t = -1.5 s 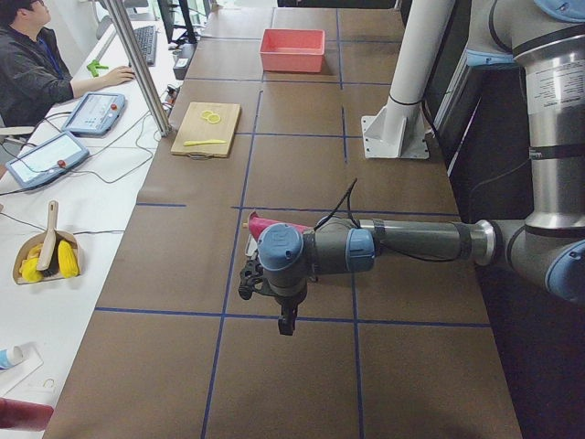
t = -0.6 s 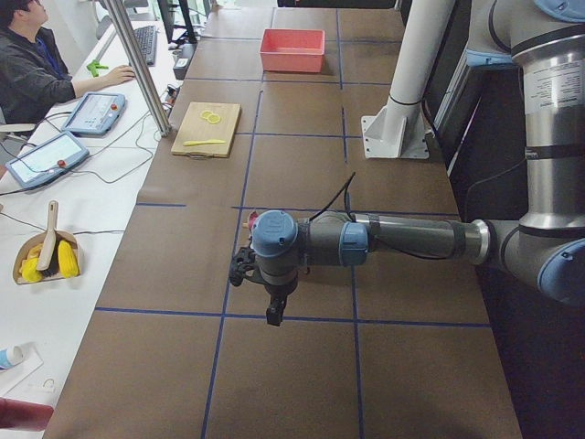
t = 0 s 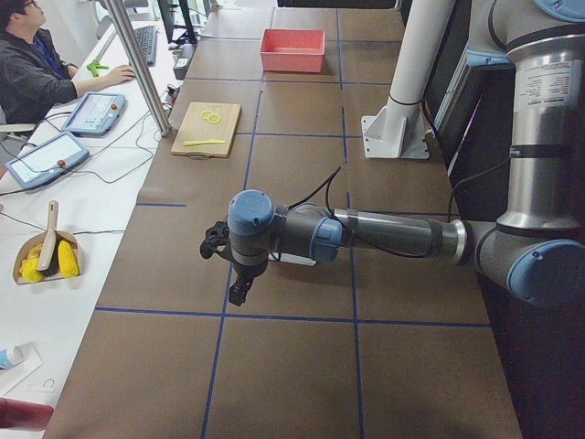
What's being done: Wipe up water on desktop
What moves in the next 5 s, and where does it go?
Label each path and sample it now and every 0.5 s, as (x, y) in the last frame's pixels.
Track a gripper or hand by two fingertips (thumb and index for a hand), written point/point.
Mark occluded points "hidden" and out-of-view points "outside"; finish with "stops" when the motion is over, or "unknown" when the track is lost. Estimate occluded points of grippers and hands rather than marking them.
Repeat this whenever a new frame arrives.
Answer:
pink cloth: hidden hidden (286, 237) (286, 237) (286, 237) (286, 237) (286, 237) (286, 236) (285, 235) (284, 233) (274, 212)
green-handled reacher stick: (103, 51) (103, 51) (103, 51) (103, 51) (103, 51) (103, 51) (103, 51) (97, 50) (77, 51) (57, 53) (43, 60)
hand on the left: (75, 68)/(78, 71) (103, 53)/(110, 54) (132, 38)/(142, 36) (138, 34)/(149, 33) (137, 37)/(148, 35) (137, 42)/(146, 40) (111, 51)/(117, 51) (61, 64)/(63, 71) (58, 69)/(63, 75) (56, 74)/(62, 79) (56, 75)/(64, 80)
hand on the right: (125, 67)/(133, 70) (125, 67)/(133, 70) (125, 67)/(133, 70) (125, 67)/(133, 70) (125, 67)/(133, 70) (125, 67)/(133, 70) (122, 66)/(130, 68) (108, 67)/(116, 67) (82, 74)/(90, 76) (55, 80)/(64, 86) (54, 84)/(62, 89)
robot's left gripper: (241, 295)/(257, 266) (249, 263)/(260, 236) (263, 245)/(268, 220) (271, 242)/(276, 219) (273, 238)/(276, 225) (274, 237)/(276, 227) (275, 237)/(277, 227) (276, 232)/(277, 229) (276, 229)/(276, 229) (276, 225)/(276, 225) (270, 199)/(270, 198)

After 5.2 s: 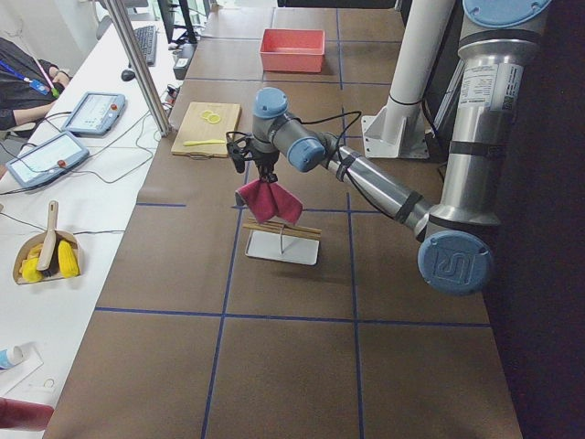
pink cloth: (269, 201) (264, 164) (267, 136) (271, 113) (274, 105) (279, 97) (285, 89) (286, 84) (283, 82) (281, 79) (278, 77)
green-handled reacher stick: (38, 64) (40, 64) (41, 63) (45, 63) (58, 64) (57, 64) (57, 64) (49, 66) (34, 68) (27, 71) (26, 74)
hand on the left: (57, 75)/(65, 80) (56, 75)/(62, 81) (55, 75)/(61, 82) (55, 76)/(60, 82) (55, 76)/(60, 82) (55, 76)/(60, 82) (55, 76)/(60, 82) (52, 78)/(58, 85) (46, 82)/(53, 90) (44, 84)/(51, 93) (44, 85)/(52, 95)
hand on the right: (57, 85)/(64, 90) (60, 84)/(67, 87) (60, 85)/(67, 87) (60, 85)/(67, 88) (60, 86)/(67, 88) (60, 86)/(67, 88) (60, 86)/(67, 88) (58, 90)/(64, 92) (55, 97)/(60, 99) (53, 100)/(58, 102) (53, 101)/(58, 102)
robot's left gripper: (265, 187)/(265, 186) (254, 148)/(254, 148) (257, 116)/(257, 116) (264, 99)/(263, 99) (267, 90)/(266, 90) (274, 80)/(274, 80) (285, 73)/(284, 73) (287, 66)/(287, 66) (287, 65)/(287, 65) (292, 71)/(283, 66) (292, 91)/(274, 77)
robot's right gripper: (288, 5)/outside (282, 12)/(271, 5) (281, 22)/(267, 17) (282, 47)/(266, 42) (289, 72)/(271, 67) (297, 83)/(279, 78) (299, 85)/(280, 80) (299, 86)/(281, 80) (291, 86)/(284, 84) (285, 81)/(283, 80) (282, 79)/(281, 79)

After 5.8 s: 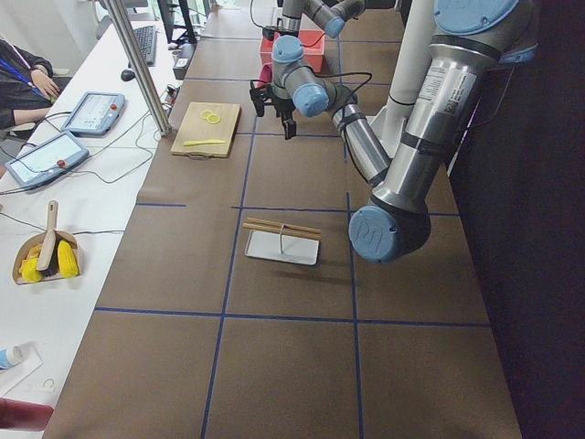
pink cloth: (273, 73) (272, 67) (273, 65) (280, 72) (291, 77) (292, 89) (290, 104) (289, 111) (293, 101) (294, 94) (293, 99)
green-handled reacher stick: (24, 79) (32, 69) (39, 62) (42, 61) (51, 62) stops
hand on the right: (52, 102)/(58, 103) (56, 92)/(62, 94) (58, 84)/(66, 88) stops
robot's left gripper: (287, 143)/(280, 122) (276, 201)/(282, 179) (276, 270)/(286, 241) (291, 310)/(297, 277) (287, 309)/(292, 276) (282, 305)/(288, 272) stops
robot's right gripper: (282, 79)/(281, 78) (281, 70)/(280, 70) (279, 63)/(279, 63) (289, 75)/(289, 74) (298, 79)/(298, 78) (302, 86)/(302, 85) (300, 105)/(300, 104) (296, 118)/(296, 117) (301, 99)/(301, 98) (303, 85)/(303, 84) (304, 95)/(304, 93)

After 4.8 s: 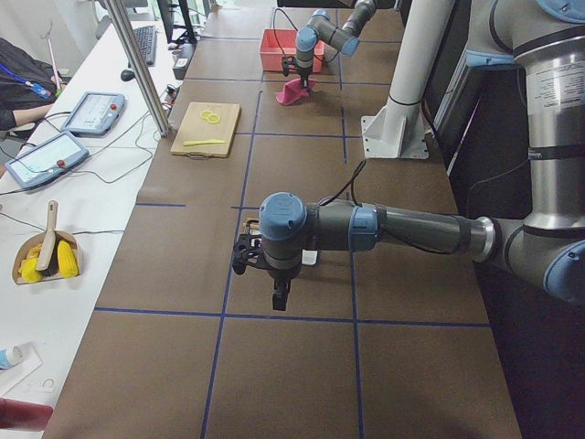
pink cloth: (294, 91) (292, 108) (289, 123) (296, 111) (297, 98) (294, 78) (289, 53) (283, 27) (282, 13) (286, 17) (287, 29)
robot's right gripper: (304, 87)/(304, 86) (303, 107)/(303, 105) (298, 124)/(298, 123) (304, 113)/(304, 112) (307, 91)/(307, 90) (301, 78)/(301, 77) (285, 46)/(285, 46) (281, 19)/(280, 18) (290, 12)/(290, 12) (294, 17)/(293, 13) (295, 17)/(292, 8)

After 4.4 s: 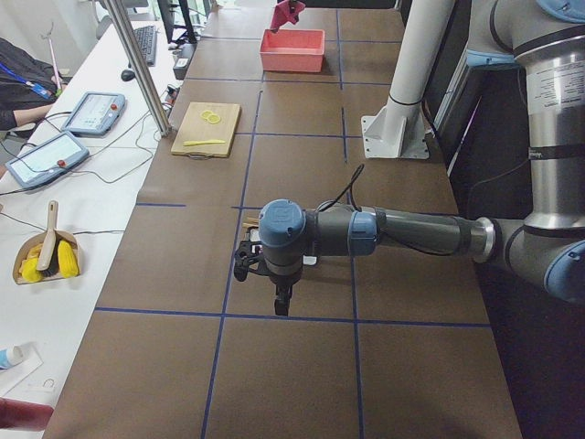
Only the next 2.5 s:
pink cloth: (286, 14) (287, 26) (288, 38) (289, 50) stops
robot's right gripper: (293, 15)/(293, 14) (295, 18)/(293, 10) (299, 11)/(296, 3) (308, 5)/outside stops

